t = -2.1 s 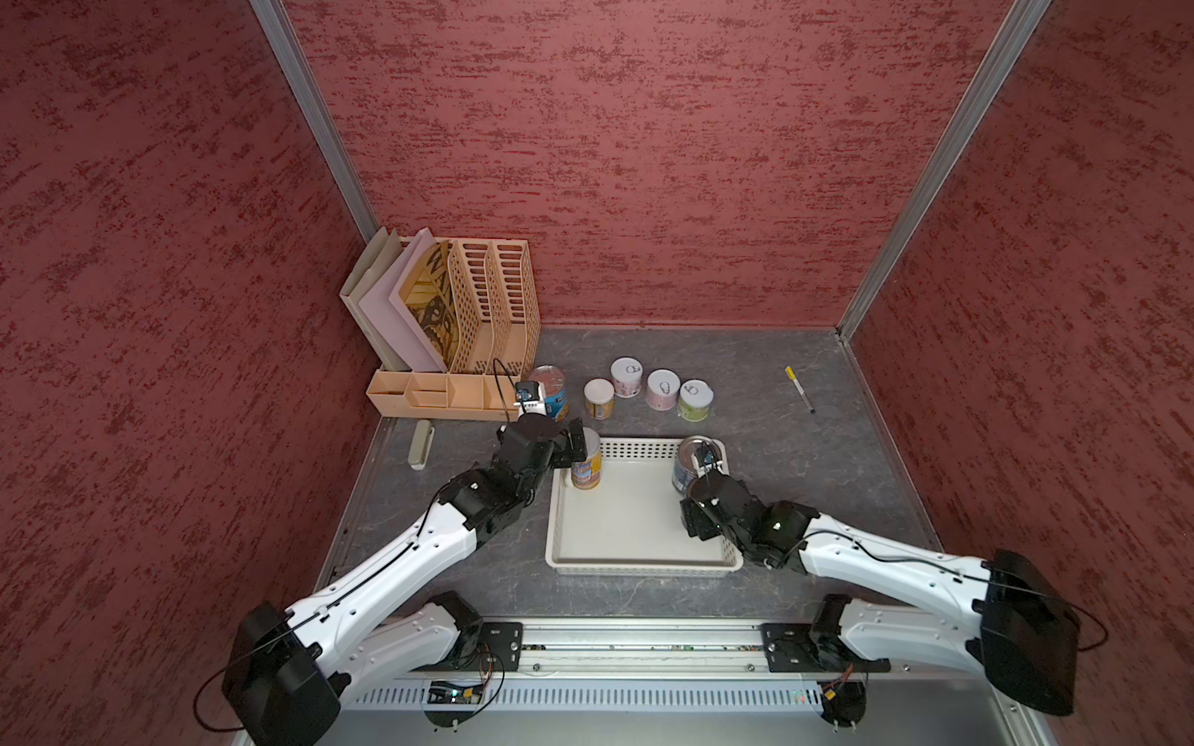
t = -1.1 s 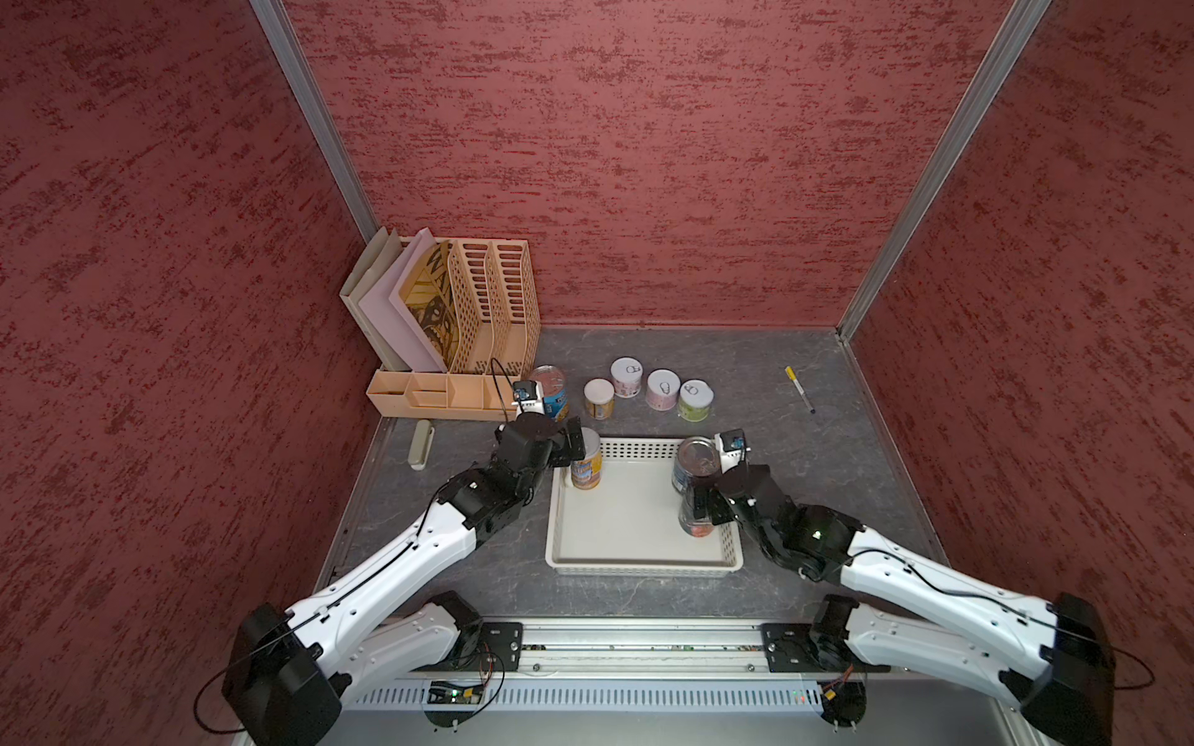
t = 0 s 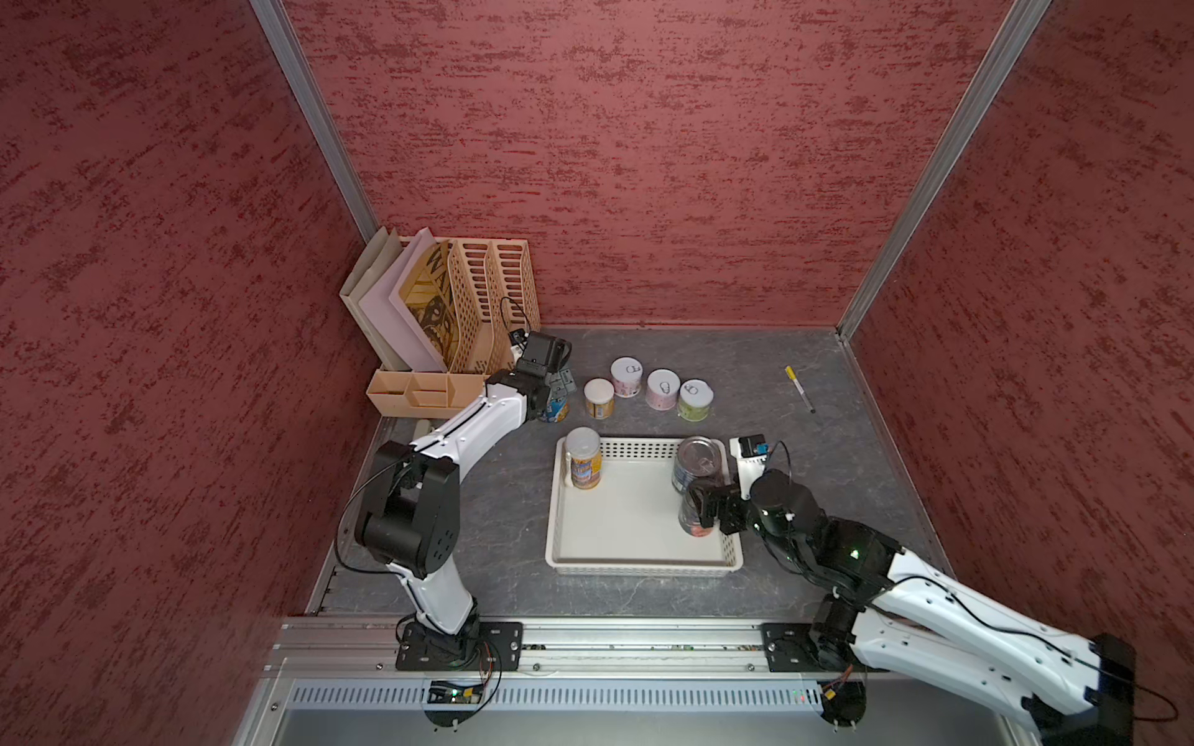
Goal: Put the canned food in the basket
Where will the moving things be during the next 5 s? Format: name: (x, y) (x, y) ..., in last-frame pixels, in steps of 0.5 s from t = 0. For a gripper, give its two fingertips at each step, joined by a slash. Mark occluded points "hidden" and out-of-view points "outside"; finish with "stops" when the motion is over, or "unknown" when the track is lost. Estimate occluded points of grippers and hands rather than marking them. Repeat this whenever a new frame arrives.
large blue-label can: (552, 394) (552, 394) (550, 395) (549, 395) (549, 400) (574, 395) (595, 407) hidden hidden (586, 498) (585, 499)
robot's left gripper: (519, 392)/(560, 377) (528, 395)/(568, 381) (527, 393)/(567, 381) (528, 389)/(563, 380) (523, 398)/(560, 388) (533, 387)/(576, 379) (567, 403)/(615, 404) (601, 443)/(650, 454) (586, 469)/(632, 478) (562, 484)/(605, 491) (562, 487)/(605, 492)

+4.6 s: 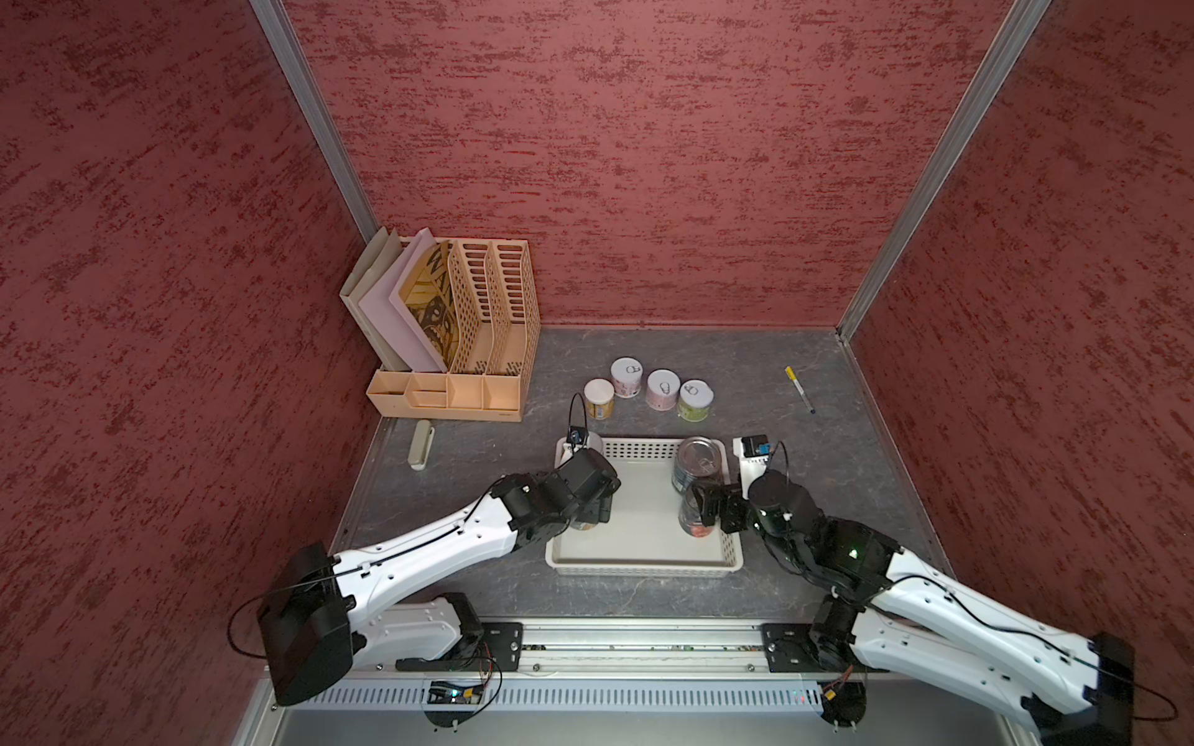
small green can: (694, 399) (694, 399) (694, 399) (694, 399) (694, 399) (694, 399) (694, 399) (696, 400) (711, 402) (724, 404) (726, 405)
robot's left gripper: (562, 485)/(605, 491) (562, 487)/(604, 492) (561, 487)/(604, 490) (559, 479)/(608, 482) (562, 412)/(613, 408) (474, 430)/(518, 408) stops
robot's right gripper: (693, 485)/(738, 477) (693, 485)/(737, 477) (692, 485)/(737, 477) (692, 486)/(737, 477) (683, 435)/(730, 432) (681, 368)/(725, 376) (681, 389)/(722, 392) (681, 400)/(720, 401) (708, 403)/(745, 408) (712, 393)/(750, 399) (716, 392)/(748, 396)

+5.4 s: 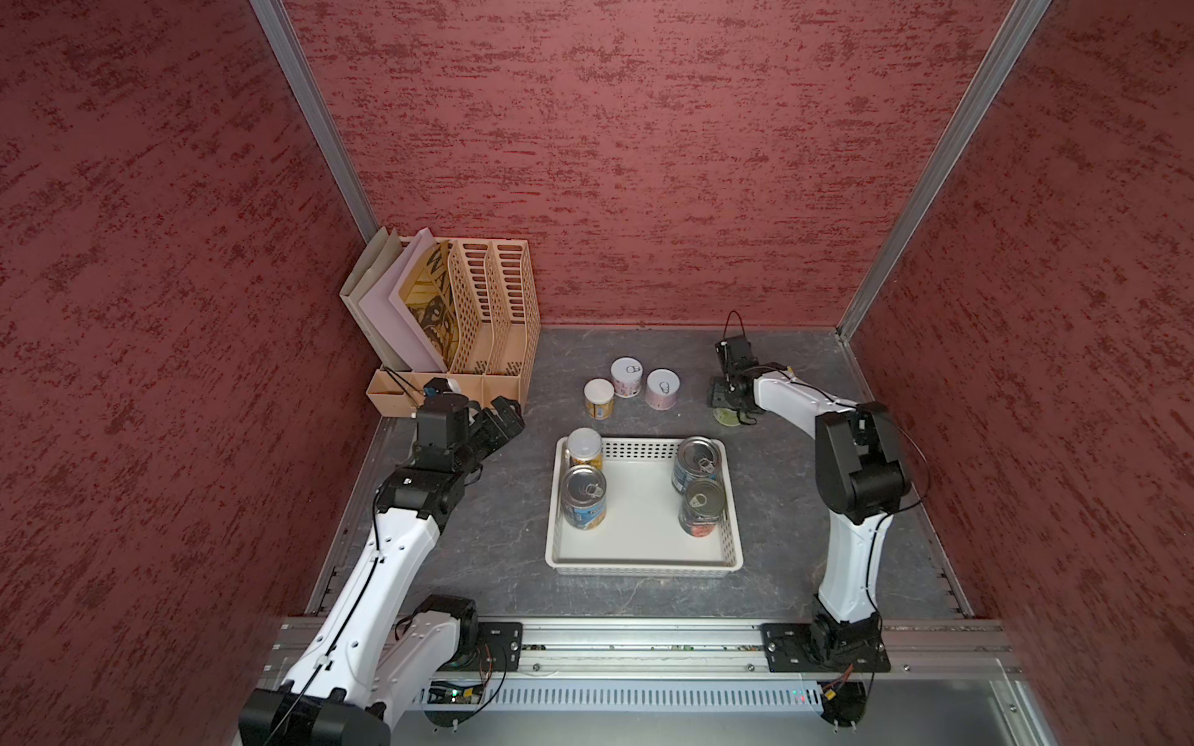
robot's right gripper: (720, 394)/(751, 399) (727, 368)/(762, 376) (669, 392)/(707, 388) (642, 470)/(679, 452) (643, 518)/(679, 498) (654, 536)/(690, 518) (673, 547)/(710, 533) (683, 545)/(721, 533) (679, 540)/(722, 531) (683, 539)/(727, 528) (685, 521)/(732, 504)

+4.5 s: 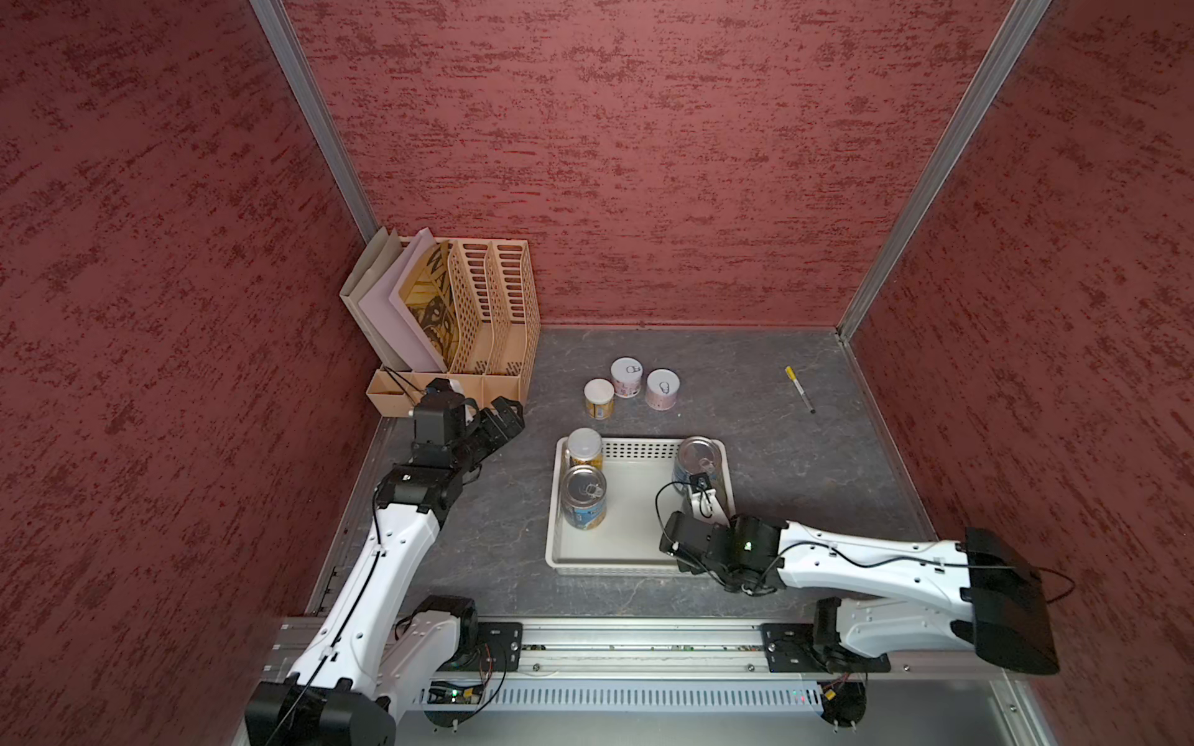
robot's left gripper: (485, 432)/(520, 406) (495, 436)/(530, 410) (542, 392)/(583, 378) (571, 377)/(612, 375) (579, 386)/(619, 390) (579, 392)/(614, 396) (584, 390)/(610, 394) (584, 390)/(611, 394) (598, 381)/(630, 383) (617, 432)/(651, 438) (635, 477)/(669, 489)
robot's right gripper: (683, 540)/(727, 528) (685, 521)/(732, 504) (688, 485)/(737, 466) (683, 497)/(728, 475) (670, 503)/(715, 479) (671, 503)/(715, 479) (671, 503)/(715, 479) (670, 504)/(715, 480) (672, 502)/(716, 479) (707, 483)/(754, 471) (714, 480)/(761, 469)

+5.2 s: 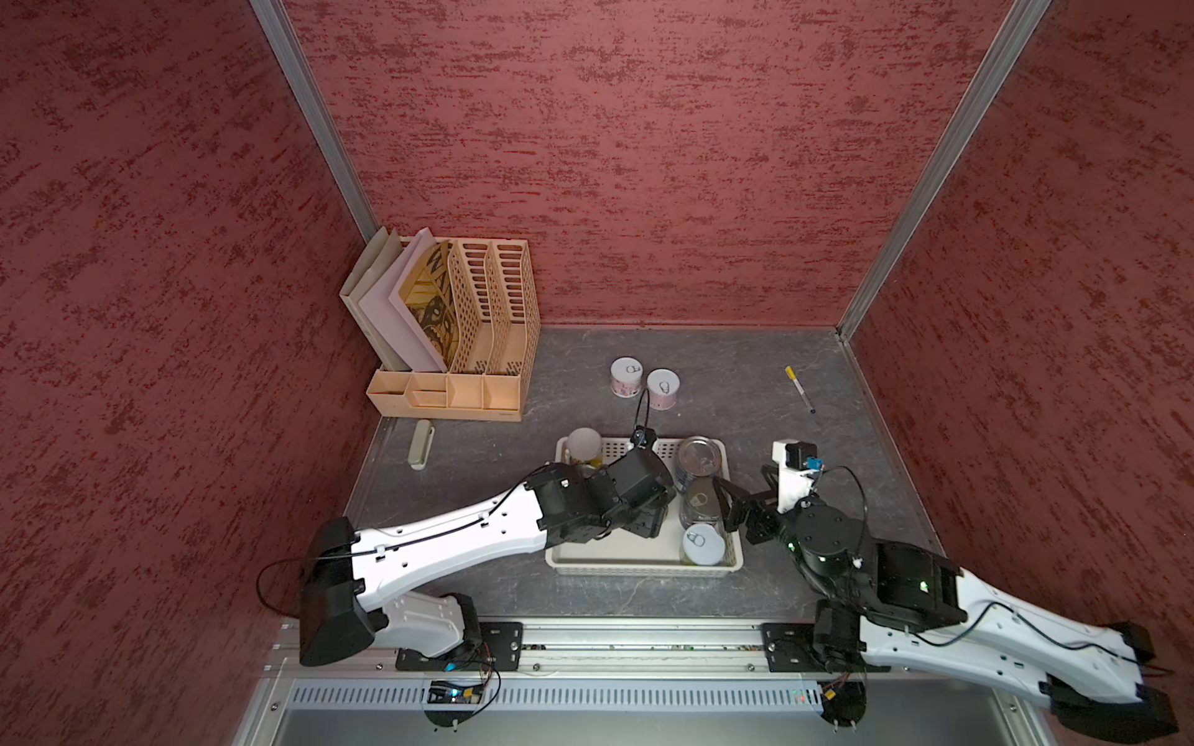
robot's left gripper: (629, 492)/(663, 505) (606, 518)/(639, 529) (576, 541)/(610, 549) (561, 544)/(595, 550) (559, 542)/(602, 549) (557, 515)/(611, 524) (534, 407)/(582, 391) (499, 415)/(545, 399) stops
robot's right gripper: (714, 480)/(761, 469) (710, 482)/(758, 471) (702, 484)/(751, 472) (699, 485)/(748, 472) (694, 486)/(743, 473) (688, 474)/(738, 462) (656, 377)/(702, 383) (655, 354)/(699, 358) (641, 378)/(682, 376) (651, 385)/(690, 383) (650, 388)/(687, 386)

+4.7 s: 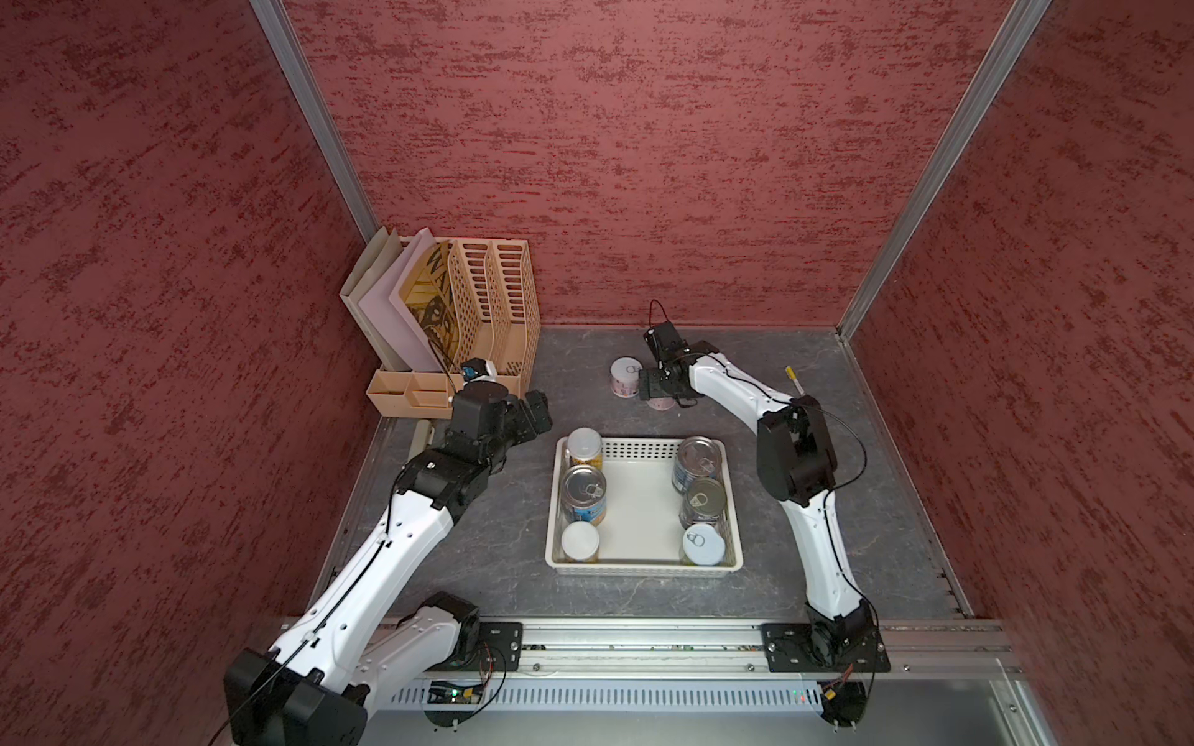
small pink can: (662, 390) (662, 390) (665, 392) (670, 389) (654, 382) (639, 420) (647, 479) hidden hidden hidden hidden
robot's right gripper: (651, 387)/(690, 385) (651, 391)/(684, 389) (652, 391)/(681, 389) (658, 391)/(688, 389) (645, 381)/(676, 377) (622, 420)/(656, 407) (634, 491)/(667, 473) (639, 516)/(670, 499) (642, 536)/(671, 518) (641, 542)/(670, 525) (622, 537)/(662, 511)

